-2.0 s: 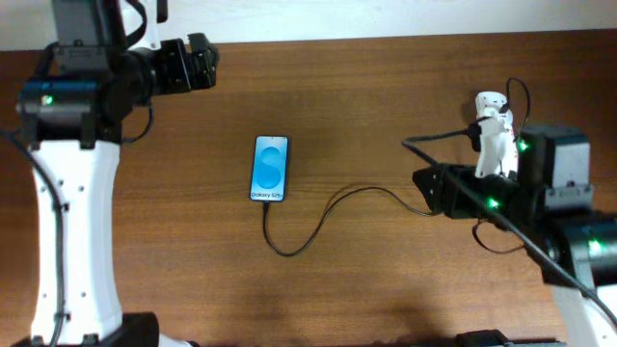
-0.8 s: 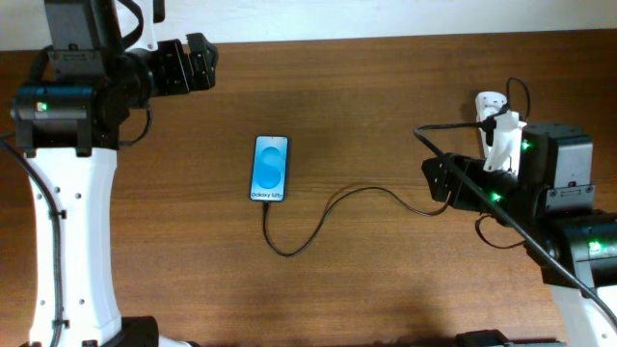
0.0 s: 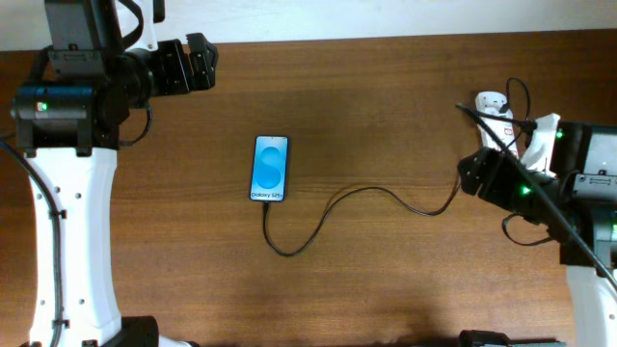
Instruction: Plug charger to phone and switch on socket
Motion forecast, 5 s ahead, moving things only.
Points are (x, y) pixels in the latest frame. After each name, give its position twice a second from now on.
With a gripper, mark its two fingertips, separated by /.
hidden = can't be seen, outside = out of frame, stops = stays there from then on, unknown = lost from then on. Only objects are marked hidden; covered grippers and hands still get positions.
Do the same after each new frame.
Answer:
robot's right gripper: (463, 165)/(501, 181) (486, 175)/(528, 193) (485, 182)/(527, 199) (487, 178)/(530, 194) (540, 140)/(585, 170) (577, 130)/outside (580, 123)/outside (590, 115)/outside (550, 123)/(586, 148) (529, 119)/(567, 138) (510, 130)/(544, 151)

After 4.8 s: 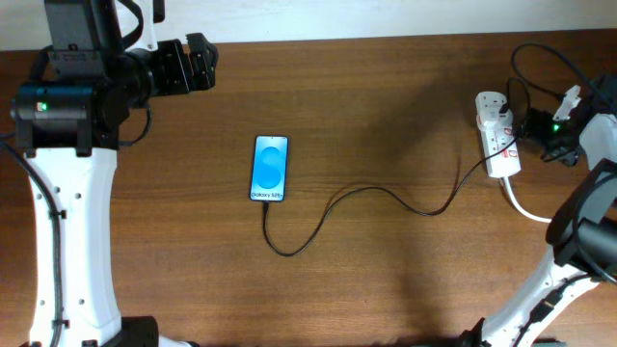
robot's right gripper: (513, 130)/(548, 148) (508, 128)/(542, 149) (505, 133)/(538, 155) (521, 132)/(552, 157) (508, 128)/(542, 149) (507, 129)/(540, 151) (506, 132)/(540, 154) (584, 87)/outside (563, 33)/outside (529, 69)/(611, 67) (522, 81)/(606, 69)

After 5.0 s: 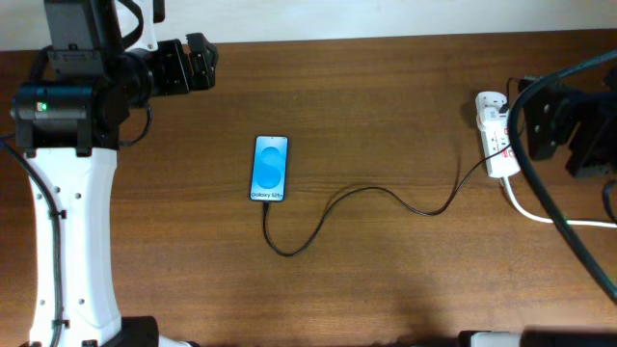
robot's left gripper: (159, 63)/(213, 54) (159, 63)/(213, 54) (159, 63)/(213, 54) (159, 62)/(212, 54) (159, 63)/(213, 54) (139, 108)/(199, 114) (163, 208)/(217, 215) (163, 217)/(215, 223) stops
robot's right gripper: (522, 81)/(606, 69) (456, 120)/(524, 101) (422, 205)/(476, 188) (417, 215)/(467, 203) stops

